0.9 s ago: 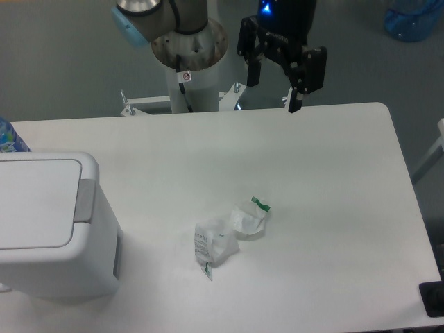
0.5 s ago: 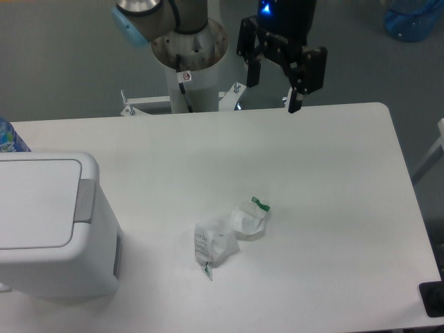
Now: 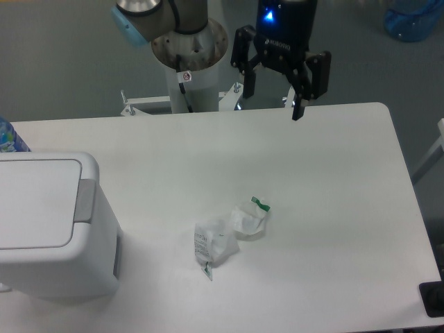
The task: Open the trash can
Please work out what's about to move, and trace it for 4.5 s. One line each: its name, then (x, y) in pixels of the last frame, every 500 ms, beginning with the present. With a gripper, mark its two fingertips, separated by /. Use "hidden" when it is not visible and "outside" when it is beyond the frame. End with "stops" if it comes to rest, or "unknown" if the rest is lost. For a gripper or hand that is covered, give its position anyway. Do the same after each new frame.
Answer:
gripper: (290, 135)/(245, 113) (271, 164)/(217, 146) (217, 194)/(160, 180) (163, 228)/(105, 218) (156, 230)/(99, 222) (147, 233)/(91, 225) (143, 234)/(87, 225) stops

